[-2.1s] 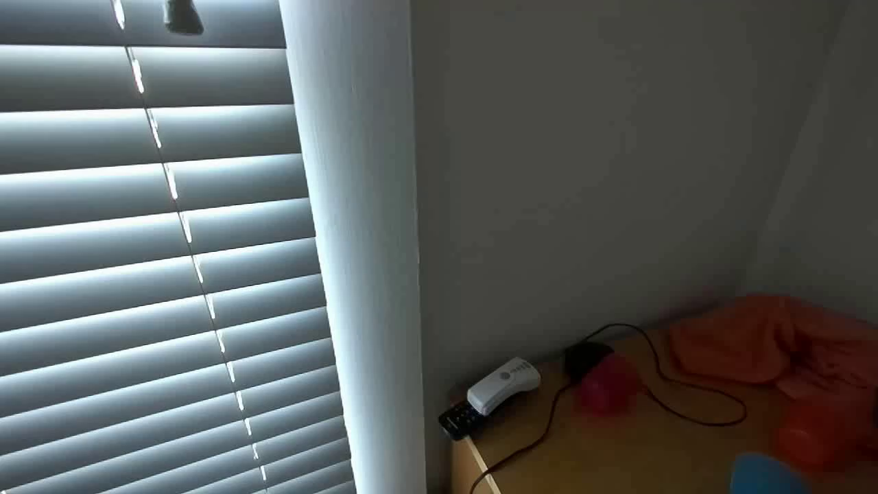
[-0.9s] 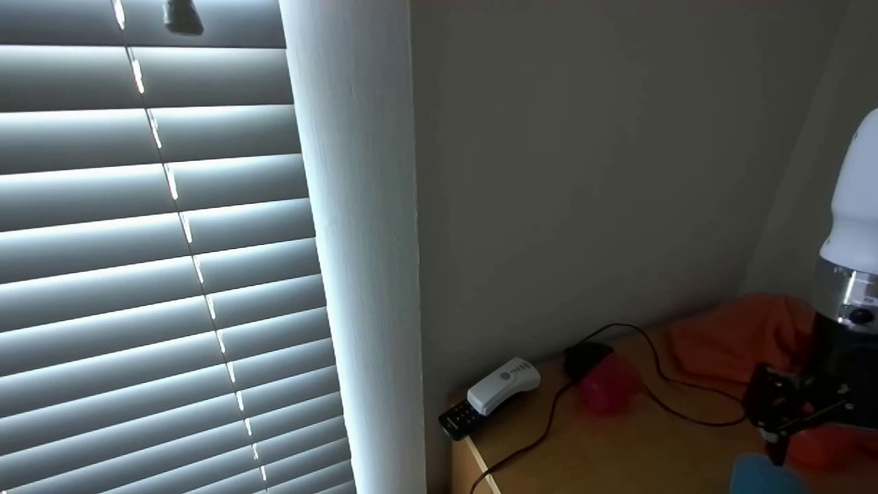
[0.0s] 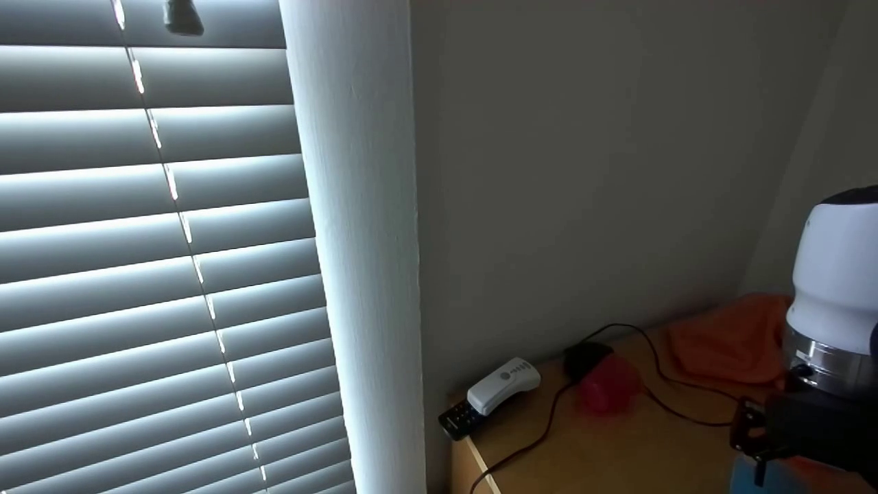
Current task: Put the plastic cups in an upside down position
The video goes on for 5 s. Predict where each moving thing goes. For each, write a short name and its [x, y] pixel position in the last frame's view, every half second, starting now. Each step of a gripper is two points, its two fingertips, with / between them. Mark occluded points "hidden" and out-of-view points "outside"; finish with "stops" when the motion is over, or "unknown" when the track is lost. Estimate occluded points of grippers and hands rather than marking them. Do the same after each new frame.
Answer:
black robot gripper: [759, 486]/[842, 493] [742, 481]/[831, 493] [723, 487]/[818, 493] [729, 492]/[814, 493] [741, 493]/[821, 493] [771, 493]/[845, 493] [782, 493]/[856, 493] [778, 493]/[853, 493] [769, 493]/[847, 493] [752, 493]/[839, 493] [734, 493]/[831, 493]

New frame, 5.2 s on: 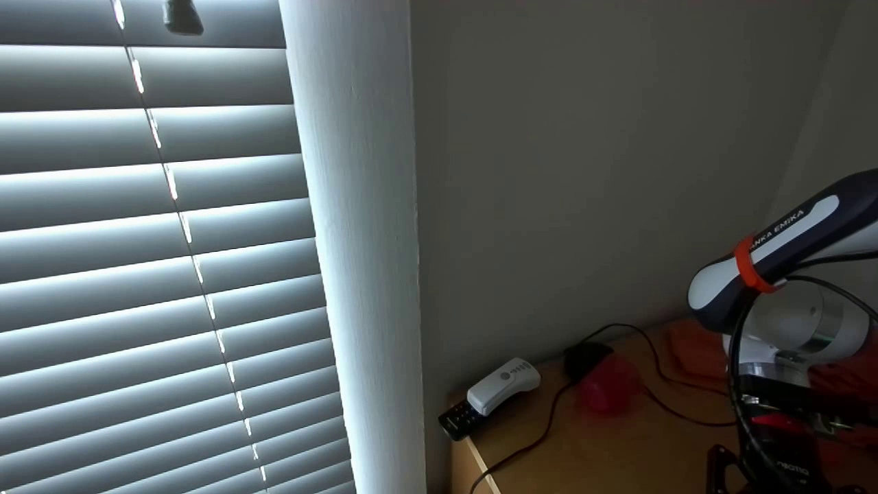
orange plastic cup: [819, 432] [819, 432] [819, 432] [819, 432] [819, 432] [819, 432] [819, 432] [818, 434] [817, 437] [828, 443] [847, 456]
black robot gripper: [727, 493]/[827, 493] [750, 479]/[848, 488] [773, 463]/[868, 481] [789, 442]/[872, 461] [803, 420]/[874, 438] [794, 417]/[871, 439] [781, 417]/[868, 443] [777, 421]/[863, 447] [777, 427]/[857, 450] [788, 433]/[865, 456] [807, 445]/[877, 470]

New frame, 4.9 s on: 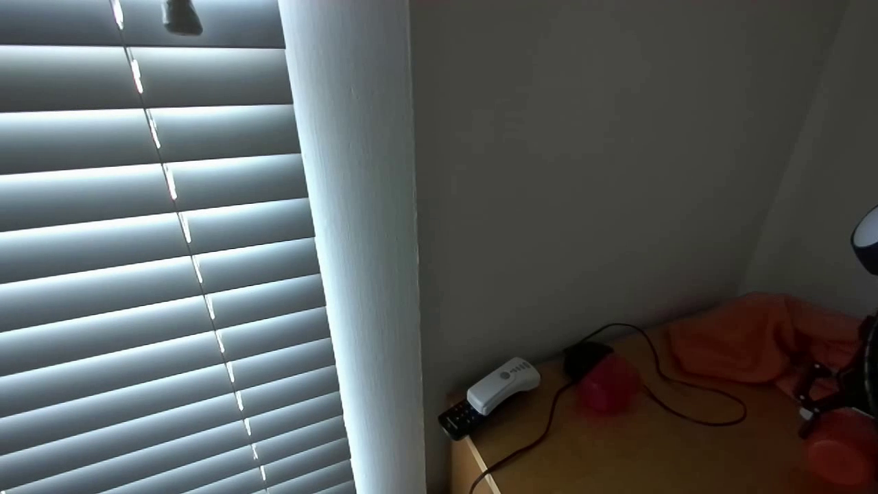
orange plastic cup: [842, 449] [860, 477] [841, 490] [820, 481] [815, 481] stops
black robot gripper: [803, 438]/[877, 462] [818, 466]/[877, 492] [797, 483]/[870, 493] [779, 477]/[854, 493] [769, 457]/[852, 483] [759, 436]/[851, 471] [734, 413]/[821, 448] [708, 389]/[789, 424] [683, 371]/[758, 405] [660, 365]/[731, 400] [637, 360]/[703, 396]

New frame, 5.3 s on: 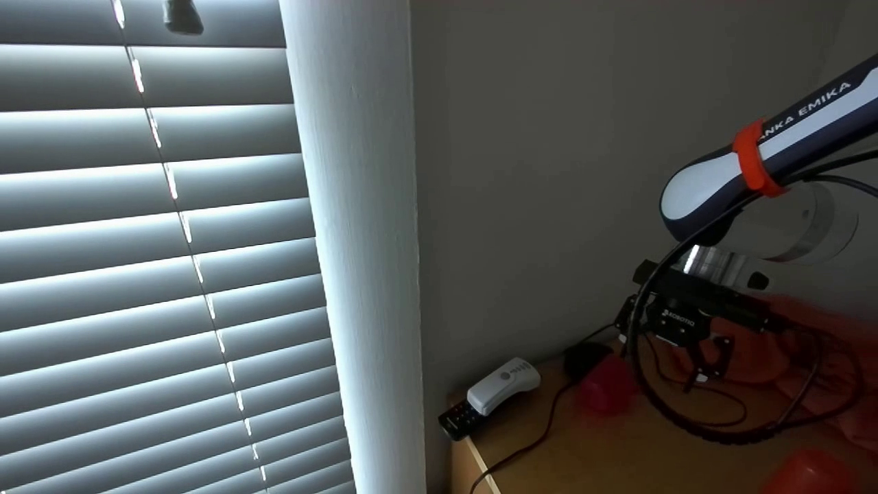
pink plastic cup: [609, 386] [610, 386] [612, 386] [614, 386] [619, 389] [626, 392] [637, 398] [635, 398] [629, 394] [622, 390] [616, 384]
black robot gripper: [621, 357]/[685, 392] [607, 365]/[671, 394] [592, 373]/[658, 395] [579, 380]/[647, 397] [585, 385]/[658, 404] [597, 389]/[675, 414] [615, 397]/[697, 425] [617, 397]/[698, 425] [614, 385]/[694, 410] [610, 374]/[685, 399] [599, 367]/[667, 392]

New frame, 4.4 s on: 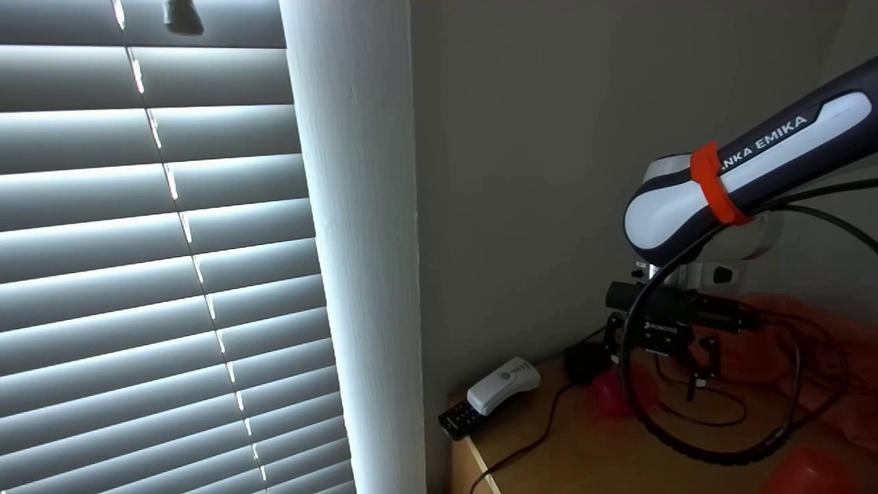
pink plastic cup: [624, 391] [616, 384] [617, 384] [618, 384] [620, 385] [624, 386] [628, 382] [638, 382] [657, 389] [674, 402] [683, 421]
black robot gripper: [612, 376]/[689, 401] [600, 367]/[670, 391] [593, 369]/[654, 393] [589, 372]/[648, 396] [589, 378]/[650, 402] [595, 380]/[648, 403] [602, 375]/[651, 398] [613, 372]/[665, 397] [630, 376]/[685, 405] [648, 384]/[705, 418] [657, 399]/[716, 436]

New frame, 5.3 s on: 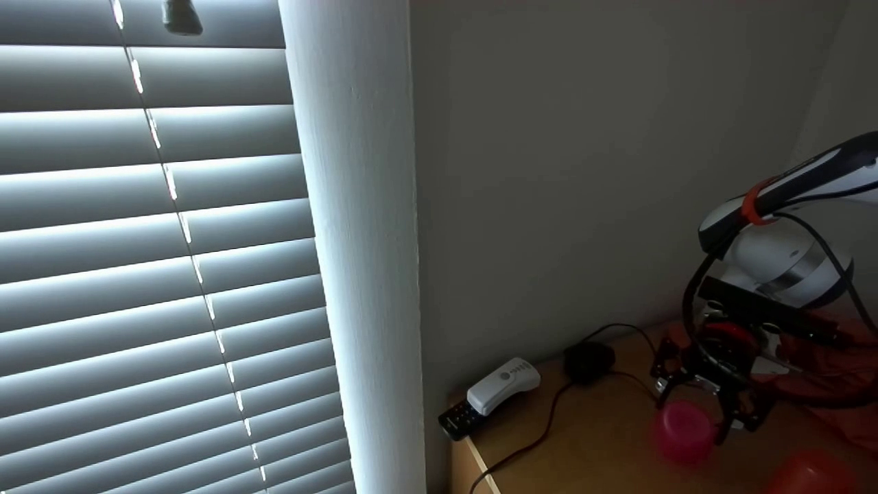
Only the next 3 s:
pink plastic cup: [685, 431] [681, 442] [678, 453] stops
black robot gripper: [658, 408]/[718, 445] [653, 416]/[712, 452] [648, 424]/[707, 460] [654, 422]/[723, 457] [660, 417]/[737, 453] [656, 397]/[730, 429] [653, 364]/[727, 395]

